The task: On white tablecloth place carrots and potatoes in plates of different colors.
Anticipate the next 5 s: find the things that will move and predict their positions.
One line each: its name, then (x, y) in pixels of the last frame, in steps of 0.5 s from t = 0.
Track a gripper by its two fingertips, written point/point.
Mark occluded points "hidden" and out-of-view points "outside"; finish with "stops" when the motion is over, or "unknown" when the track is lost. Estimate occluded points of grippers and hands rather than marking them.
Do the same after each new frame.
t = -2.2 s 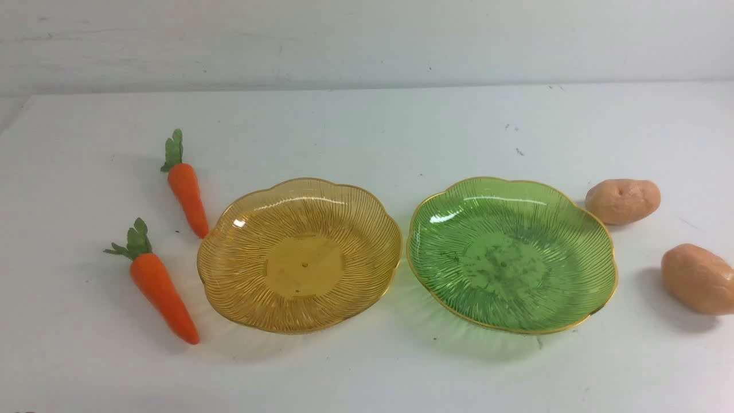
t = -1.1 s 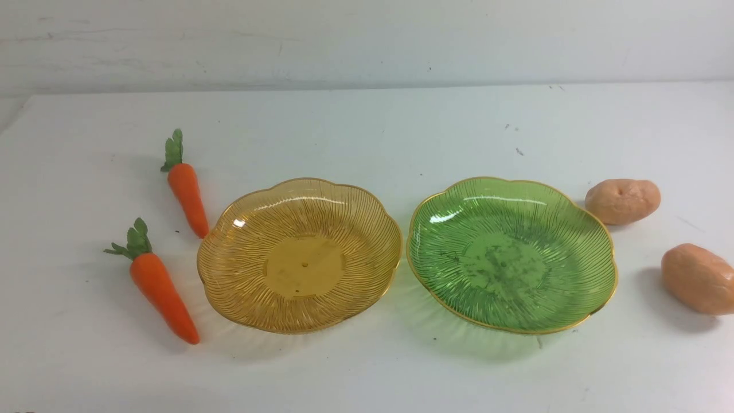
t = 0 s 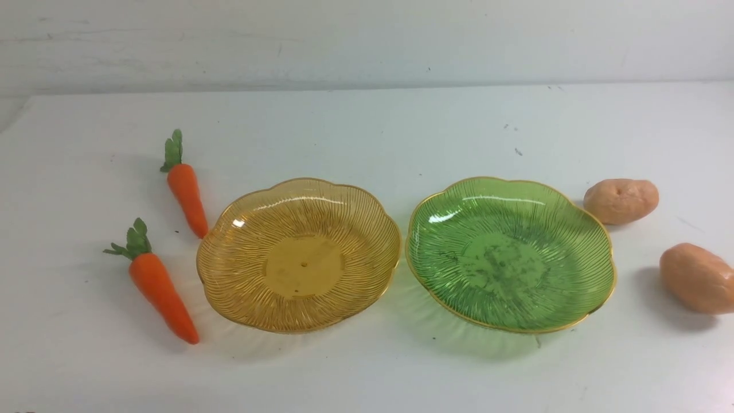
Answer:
smooth brown potato: (701, 279) (701, 279) (701, 279) (706, 281) (686, 239) (648, 168) (528, 232) (528, 241) (528, 251) stops
dimpled brown potato: (623, 201) (623, 201) (623, 201) (623, 201) (623, 201) (623, 201) (623, 201) (623, 201) (623, 201) (626, 200) (615, 180)
robot's right gripper: outside outside (709, 276)/outside (687, 307)/outside (697, 231)/outside (543, 214)/(595, 213) (514, 244)/(567, 224) (607, 170)/(636, 164) (658, 182)/(668, 186) (600, 196)/(644, 233) (604, 199)/(640, 223)

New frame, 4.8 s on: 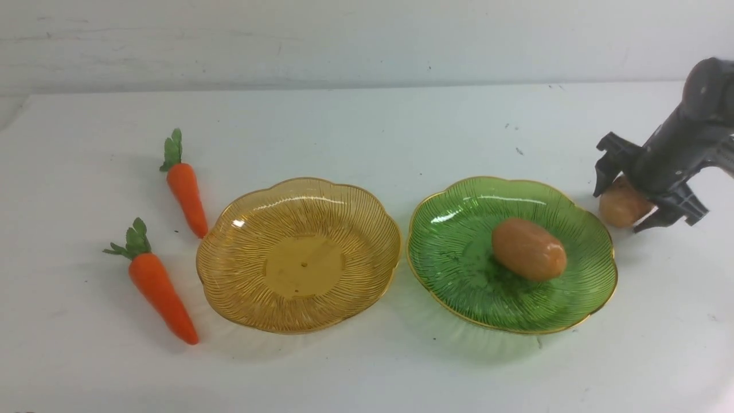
dimpled brown potato: (628, 200) (596, 151) (581, 166) (570, 196) (560, 227) stops
orange carrot with green leaves: (156, 283) (156, 283) (156, 283) (156, 283) (156, 283) (156, 283) (156, 283) (149, 247) (142, 211) (227, 187) (315, 235)
orange carrot with green leaves: (185, 186) (185, 186) (185, 186) (185, 186) (185, 186) (186, 186) (190, 185) (217, 185) (244, 186) (259, 186) (258, 186)
robot's left gripper: outside outside outside outside outside outside (36, 334)/(77, 320) (96, 293)/(151, 269) (136, 303)/(158, 293) (206, 172)/(228, 168) (262, 188)/(317, 185)
robot's right gripper: (597, 209)/(635, 242) (572, 137)/(609, 155) (546, 226)/(593, 214) (534, 195)/(588, 189) (678, 204)/(679, 204) (702, 245)/(702, 245) stops

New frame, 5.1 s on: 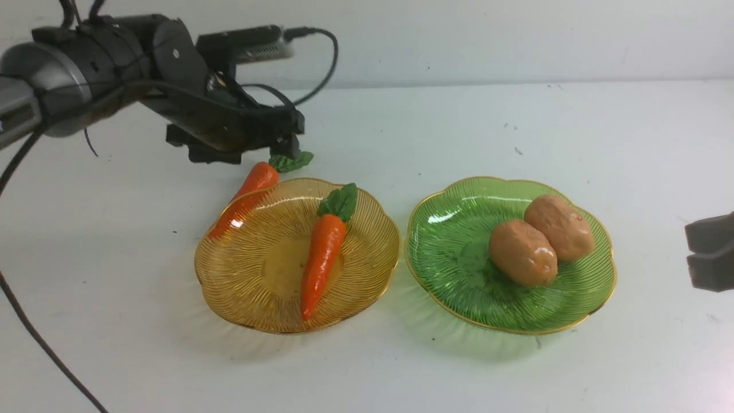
orange carrot with green leaves: (326, 248) (328, 249) (320, 226) (288, 253) (279, 264) (279, 269) (274, 266) (275, 266) (276, 266) (295, 263) (295, 263)
orange carrot with green leaves: (258, 186) (259, 186) (255, 189) (224, 150) (242, 184) (273, 238) (331, 286) (333, 285) (334, 283) (350, 280) (350, 280)
amber translucent plate: (297, 256) (297, 256) (289, 231) (293, 261) (294, 271) (293, 273) (292, 273) (294, 272) (297, 272) (314, 268) (314, 268)
green translucent plate: (512, 255) (512, 255) (512, 255) (527, 256) stops
robot's left gripper: (254, 169)/(307, 165) (253, 155)/(262, 156) (255, 179)/(288, 182) (228, 124)/(247, 125) (210, 183)/(233, 182) (288, 224)/(336, 211) (190, 117)/(197, 117) (124, 271)/(124, 271) (197, 287)/(197, 287) (198, 241)/(198, 241) (169, 186)/(169, 186)
robot's right gripper: (701, 250)/(701, 250) (701, 252)/(701, 252) (706, 283)/(706, 283) (710, 298)/(710, 298) (714, 297)/(714, 297) (709, 283)/(709, 283) (709, 283)/(709, 283) (710, 284)/(710, 284) (710, 284)/(710, 284) (712, 281)/(712, 281) outside

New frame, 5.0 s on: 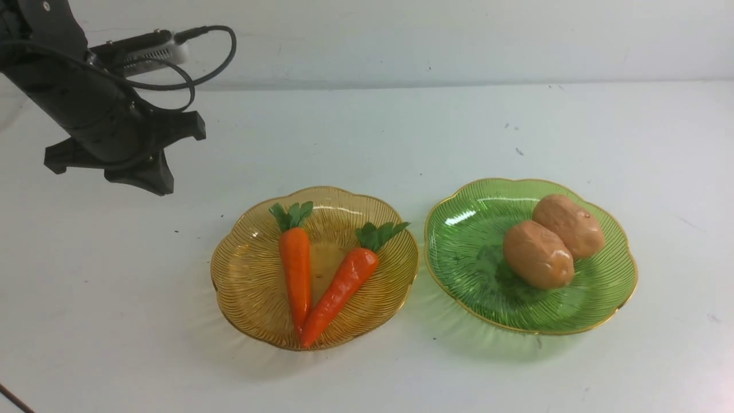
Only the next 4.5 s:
robot's left gripper: (169, 186)/(169, 186) (168, 192)/(168, 192) (162, 213)/(162, 213) (145, 179)/(145, 179) (80, 175)/(80, 175) outside outside (40, 401)/(40, 401) outside outside

